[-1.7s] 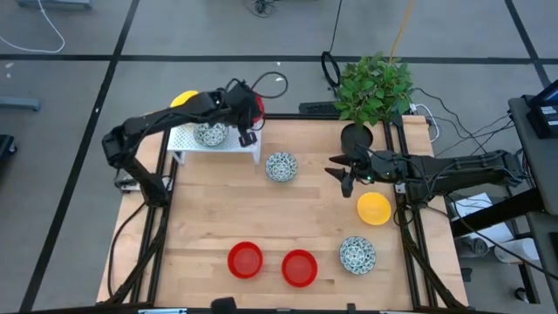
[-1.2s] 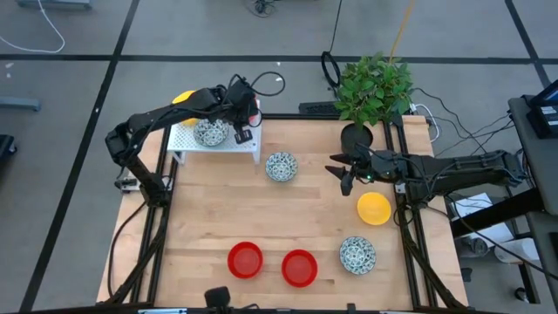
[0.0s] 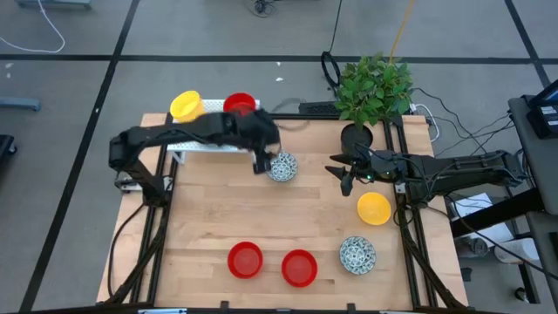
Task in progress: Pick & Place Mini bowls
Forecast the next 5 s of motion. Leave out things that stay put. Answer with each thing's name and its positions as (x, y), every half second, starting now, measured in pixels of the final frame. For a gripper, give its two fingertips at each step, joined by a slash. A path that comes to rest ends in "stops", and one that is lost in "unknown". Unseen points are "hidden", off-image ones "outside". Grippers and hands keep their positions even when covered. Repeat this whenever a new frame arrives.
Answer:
blue patterned bowl: (281, 167) hidden hidden hidden (269, 126) (236, 121) (209, 119) hidden hidden hidden hidden
robot's left gripper: (275, 141)/(277, 154) (281, 171)/(281, 182) (284, 173)/(284, 181) (284, 173)/(284, 173) (284, 151)/(284, 153) (242, 130)/(242, 131) (214, 130)/(215, 131) (217, 131)/(217, 131) (219, 134)/(219, 134) (216, 139)/(216, 140) (217, 138)/(218, 140)

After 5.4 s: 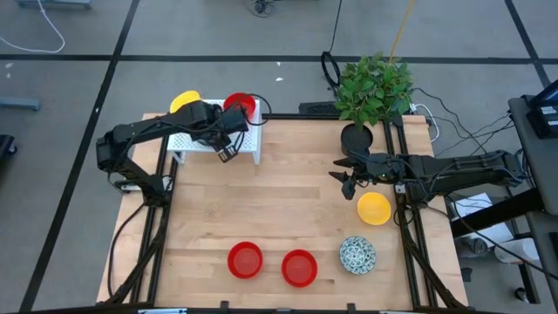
yellow bowl: (374, 208) (374, 208) (374, 208) (374, 208) (373, 208) (357, 205) (304, 194) (280, 188) (274, 185) stops
robot's left gripper: (216, 133)/(221, 140) (229, 124)/(235, 131) (249, 134)/(253, 141) (250, 137)/(254, 145) (251, 141)/(255, 149) (253, 156)/(256, 163) (245, 169)/(246, 175) (238, 165)/(239, 171) (238, 167)/(239, 172) (240, 173)/(241, 178) (256, 187)/(257, 192)
robot's right gripper: (329, 171)/(333, 163) (329, 171)/(333, 163) (353, 201)/(357, 193) (357, 218)/(364, 212) (353, 209)/(360, 203) (343, 209)/(344, 208) (294, 202)/(294, 202) (266, 200)/(266, 200) (266, 199)/(268, 194) (269, 195)/(272, 188) (297, 177)/(300, 170)

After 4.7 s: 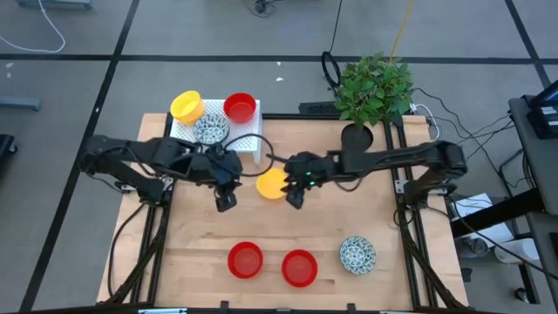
yellow bowl: (272, 184) (272, 184) (269, 184) (266, 185) (262, 183) (242, 145) (208, 109) (195, 104) (181, 99) (184, 101) (185, 106)
robot's left gripper: (241, 178)/(242, 183) (260, 190)/(261, 196) (268, 184)/(270, 195) (267, 194)/(269, 204) (270, 199)/(270, 199) (262, 162)/(263, 163) (210, 102)/(211, 103) (204, 101)/(205, 102) (198, 100)/(199, 100) (198, 103)/(199, 103) (199, 93)/(209, 95)
robot's right gripper: (280, 188)/(283, 181) (305, 173)/(308, 166) (321, 169)/(324, 161) (334, 174)/(337, 165) (334, 181)/(335, 174) (332, 187)/(333, 180) stops

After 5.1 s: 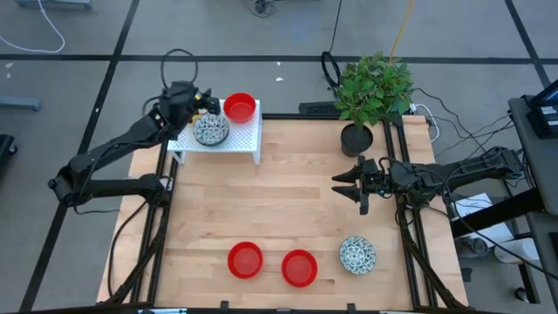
red bowl: (245, 260) (245, 260) (245, 260) (245, 260) (245, 260) (241, 257) (257, 240) (269, 161) (239, 100) stops
robot's left gripper: (199, 87)/(210, 89) (240, 119)/(243, 124) (234, 222)/(233, 232) (232, 252)/(229, 263) (239, 238)/(239, 249) (239, 239)/(240, 246) (259, 226)/(259, 226) (265, 147)/(265, 147) (231, 91)/(231, 91) (229, 94)/(229, 94) (226, 91)/(231, 95)
robot's right gripper: (332, 187)/(333, 179) (332, 187)/(333, 179) (332, 187)/(333, 178) (332, 186)/(333, 178) (332, 186)/(333, 178) (332, 186)/(333, 179) (332, 191)/(332, 184) (332, 189)/(332, 182) (331, 179)/(332, 171) (331, 168)/(333, 161) (331, 165)/(334, 158)

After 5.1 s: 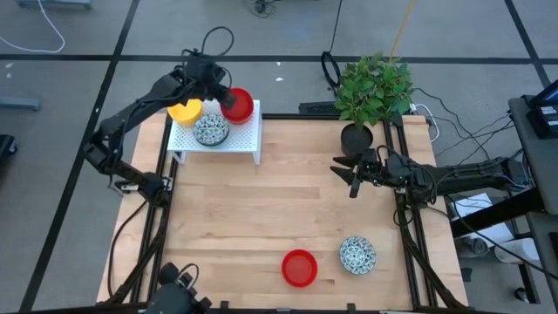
red bowl: (299, 268) (299, 268) (299, 268) (299, 268) (299, 268) (299, 268) (297, 267) (296, 240) (282, 169) (242, 87) (231, 84)
robot's left gripper: (224, 88)/(231, 92) (247, 87)/(255, 96) (275, 151)/(278, 161) (283, 205)/(287, 215) (290, 245)/(292, 255) (292, 245)/(297, 255) (291, 247)/(293, 252) (296, 239)/(296, 239) (278, 146)/(279, 146) (229, 79)/(230, 79) (220, 80)/(220, 80)
robot's right gripper: (331, 165)/(334, 158) (331, 166)/(334, 160) (330, 173)/(332, 166) (331, 189)/(332, 182) (332, 194)/(333, 187) (333, 196)/(334, 189) (334, 197)/(335, 189) (334, 196)/(334, 189) (333, 194)/(333, 186) (333, 184)/(335, 177) (334, 172)/(337, 165)

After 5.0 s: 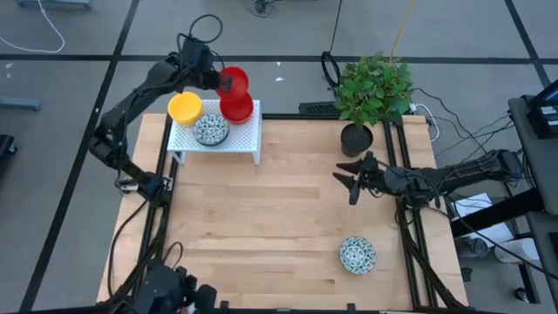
red bowl: (231, 84) (236, 85) (237, 94) (238, 101) (236, 104) stops
robot's left gripper: (220, 80)/(220, 80) (227, 80)/(227, 80) (229, 85)/(229, 85) (228, 94)/(228, 94) (224, 96)/(226, 97) (224, 94)/(225, 95) (223, 85)/(232, 89) (234, 81)/(243, 84) (257, 109)/(264, 114) (267, 135)/(274, 141) (269, 144)/(276, 152)
robot's right gripper: (334, 172)/(337, 165) (334, 167)/(338, 161) (334, 167)/(337, 161) (334, 167)/(337, 161) (334, 167)/(338, 161) (334, 167)/(338, 161) (334, 167)/(337, 161) (342, 185)/(344, 177) (360, 229)/(358, 221) (355, 240)/(352, 232) (348, 245)/(346, 240)

